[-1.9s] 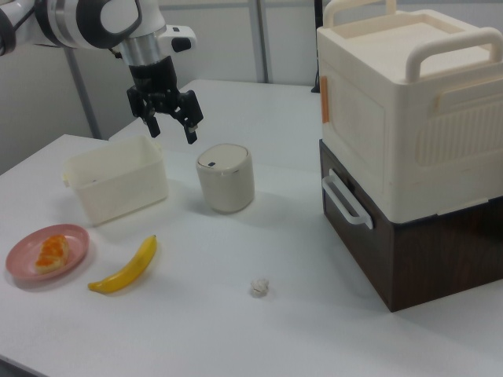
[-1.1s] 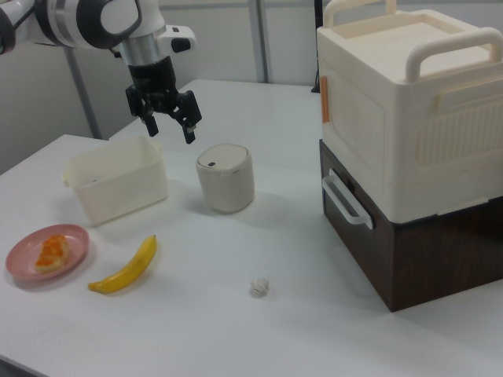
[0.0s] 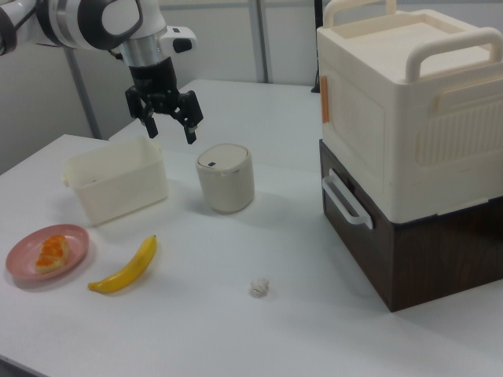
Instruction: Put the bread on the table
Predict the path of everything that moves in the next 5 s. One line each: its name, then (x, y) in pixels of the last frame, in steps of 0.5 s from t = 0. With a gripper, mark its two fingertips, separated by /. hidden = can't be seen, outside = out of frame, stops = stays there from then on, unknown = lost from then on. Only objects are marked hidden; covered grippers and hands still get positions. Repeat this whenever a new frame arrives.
black robot gripper: (153, 137)/(192, 143) (150, 138)/(188, 144) (142, 141)/(180, 147) (107, 159)/(146, 164) (71, 177)/(112, 181) (48, 203)/(89, 205) (32, 233)/(73, 233) (28, 252)/(68, 252) (33, 260)/(69, 260) (39, 260)/(66, 260) (41, 256)/(65, 257)

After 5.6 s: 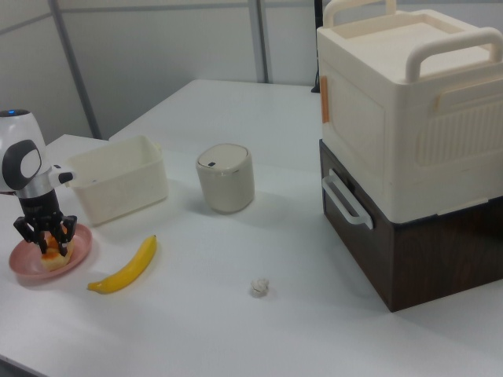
bread roll with orange topping: (57, 251) (74, 234) (90, 217) (129, 216) (159, 225) (174, 240) (189, 255) (195, 264) (195, 270) stops
black robot gripper: (44, 252)/(64, 254) (61, 235)/(79, 238) (77, 218)/(95, 222) (114, 217)/(131, 222) (144, 225)/(160, 232) (159, 238)/(176, 246) (174, 252)/(191, 261) (176, 244)/(200, 255) (170, 221)/(204, 234) (161, 188)/(196, 200) (151, 155)/(187, 165)

